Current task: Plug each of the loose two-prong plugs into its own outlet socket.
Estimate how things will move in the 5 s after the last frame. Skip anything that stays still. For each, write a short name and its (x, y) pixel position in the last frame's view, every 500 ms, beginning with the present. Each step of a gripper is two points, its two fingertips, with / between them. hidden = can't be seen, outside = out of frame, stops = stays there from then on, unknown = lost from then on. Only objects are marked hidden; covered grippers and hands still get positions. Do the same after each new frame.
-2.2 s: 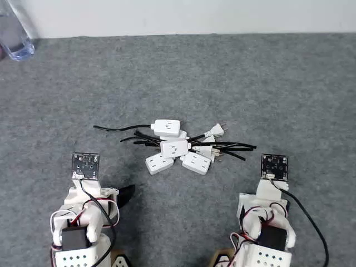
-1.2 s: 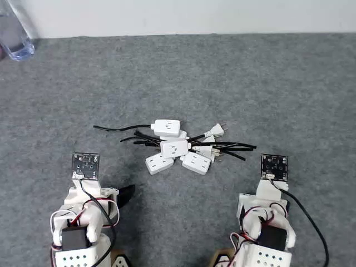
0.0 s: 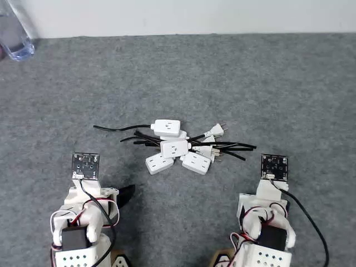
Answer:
left gripper: (93, 181)/(135, 185) (90, 167)/(132, 168) (86, 169)/(128, 170) (82, 170)/(124, 171) (81, 169)/(123, 170) (84, 164)/(125, 164) (87, 158)/(128, 157) (92, 156)/(125, 154) (99, 154)/(120, 154) (105, 153)/(115, 154) (88, 151)/(95, 151)
right gripper: (257, 192)/(264, 193) (249, 186)/(258, 186) (236, 174)/(244, 175) (224, 162)/(231, 164) (221, 154)/(229, 157) (235, 152)/(241, 155) (249, 149)/(254, 153) (251, 149)/(256, 153) (245, 149)/(251, 154) (240, 150)/(246, 156) (238, 150)/(245, 156)

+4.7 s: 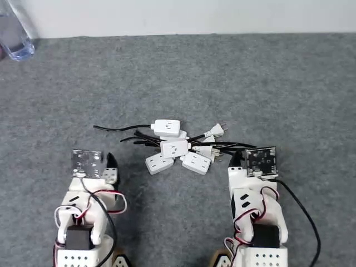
white outlet socket with black cord: (177, 148) (177, 148) (177, 148) (177, 148) (177, 148) (179, 147) (186, 145) (180, 139) (139, 125) (88, 119) (20, 176)
white outlet socket with wavy black cord: (165, 128) (165, 128) (165, 128) (165, 128) (165, 128) (165, 127) (166, 123) (167, 119) stops
white outlet socket with black cord: (175, 137) (175, 137) (175, 137) (175, 137) (175, 137) (175, 136) (177, 132) stops
left gripper: (102, 152)/(110, 153) (83, 150)/(90, 149) (88, 145)/(99, 146) (114, 141)/(126, 151) (140, 138)/(152, 156) (163, 135)/(174, 160) (171, 135)/(179, 158) (167, 134)/(172, 152) (127, 123)/(133, 142) (77, 120)/(85, 138) (14, 177)/(25, 187)
right gripper: (239, 150)/(245, 155) (236, 151)/(249, 156) (231, 153)/(268, 154) (234, 151)/(271, 154) (237, 150)/(274, 153) (240, 149)/(277, 152) stops

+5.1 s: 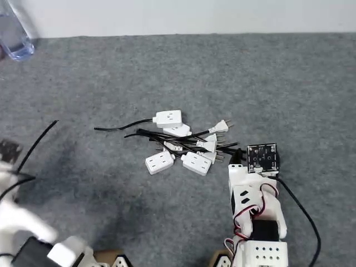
white outlet socket with black cord: (8, 189) (2, 181) (1, 192) stops
white outlet socket with black cord: (161, 162) (161, 162) (161, 162) (161, 162) (161, 162) (157, 156) (152, 147) (91, 145) (16, 194) (5, 203) (10, 198)
left gripper: (2, 189)/(14, 199) outside (2, 181)/(23, 195) (106, 146)/(128, 170) (142, 148)/(159, 175) (146, 147)/(158, 170) (146, 142)/(153, 161) (86, 143)/(92, 161) (14, 188)/(18, 206) (2, 197)/(8, 212) (4, 194)/(14, 206)

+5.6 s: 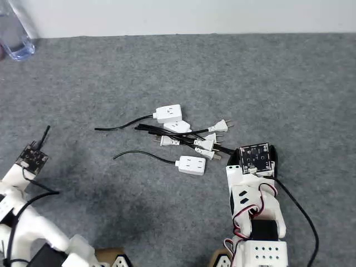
white outlet socket with black cord: (1, 192) (1, 192) (1, 192) (0, 189) (1, 191) (1, 191) (1, 191) (1, 191) (5, 192) (11, 192) (17, 192)
white outlet socket with black cord: (16, 192) (9, 196) (9, 196) (11, 195) (17, 194) (20, 198) (20, 198) (20, 198) (25, 197) (32, 196) (40, 194)
left gripper: (7, 190)/(22, 199) outside outside outside (6, 194)/(21, 202) (0, 197)/(9, 209) outside outside outside outside (8, 185)/(31, 200)

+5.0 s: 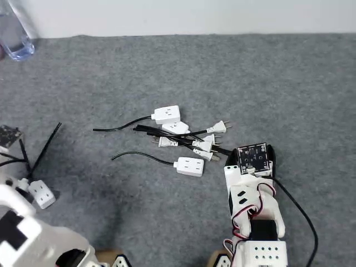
white outlet socket with wavy black cord: (165, 115) (165, 115) (165, 115) (165, 115) (164, 110) (162, 106) (162, 106) (162, 106) (162, 105) (160, 104) (146, 102)
left gripper: (8, 185)/(31, 200) (44, 147)/(72, 165) (125, 110)/(148, 136) (152, 106)/(168, 127) (153, 105)/(161, 117) (149, 105)/(156, 118) (138, 105)/(148, 119) (128, 106)/(141, 120) (129, 107)/(140, 120) (134, 105)/(139, 112) (123, 105)/(127, 112)
right gripper: (235, 149)/(270, 145) (234, 149)/(269, 145) (234, 150)/(269, 144) (234, 150)/(269, 144) (231, 151)/(266, 144) (231, 151)/(266, 144) (231, 151)/(266, 143) (230, 151)/(265, 143) (230, 152)/(263, 143) stops

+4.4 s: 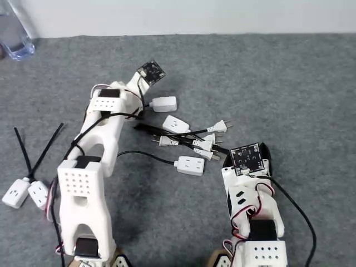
white outlet socket with wavy black cord: (162, 105) (149, 102) (123, 119) (66, 146) (35, 169) stops
left gripper: (136, 105)/(141, 112) (125, 105)/(130, 112) (103, 112)/(107, 119) (46, 135)/(50, 140) (10, 164)/(15, 170) (2, 163)/(26, 182) (68, 120)/(97, 140) (115, 87)/(140, 107) (121, 88)/(142, 108) (71, 80)/(105, 92) (67, 105)/(105, 115)
right gripper: (230, 152)/(262, 143) (229, 153)/(262, 144) (228, 153)/(261, 144) (228, 154)/(260, 144) (228, 154)/(260, 144) (228, 154)/(260, 144) (228, 154)/(260, 144) (228, 154)/(260, 144) (228, 154)/(260, 144) (228, 154)/(260, 144) (241, 146)/(275, 146)

